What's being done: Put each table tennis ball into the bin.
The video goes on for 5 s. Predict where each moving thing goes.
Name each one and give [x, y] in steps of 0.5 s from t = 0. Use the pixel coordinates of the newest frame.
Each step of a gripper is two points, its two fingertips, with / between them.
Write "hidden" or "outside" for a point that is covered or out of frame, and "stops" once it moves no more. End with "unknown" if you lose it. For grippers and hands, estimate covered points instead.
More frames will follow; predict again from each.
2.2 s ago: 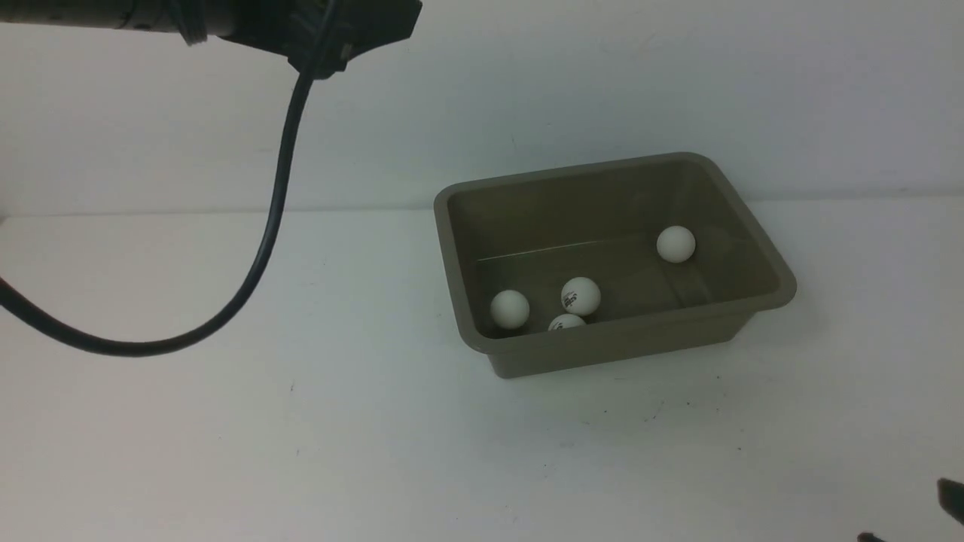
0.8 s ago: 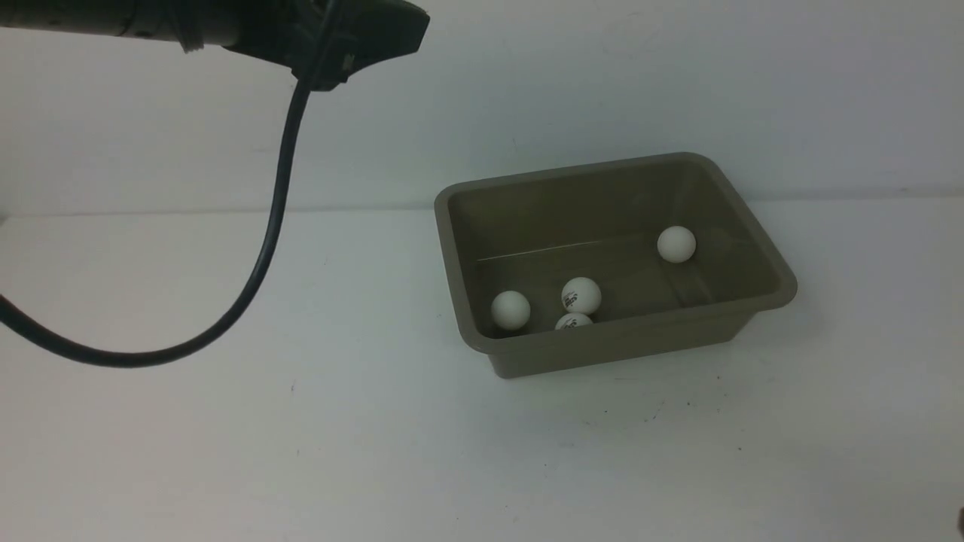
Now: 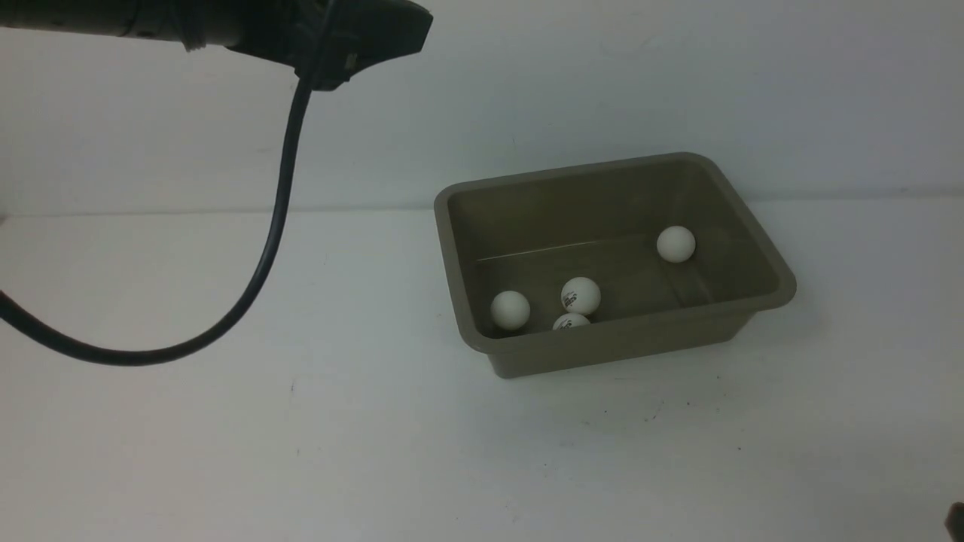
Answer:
robot's left gripper: outside/[415, 25] outside/[441, 36] outside/[480, 11] [125, 264]/[203, 290] outside/[51, 471] outside/[28, 452] outside/[40, 513] outside outside outside outside

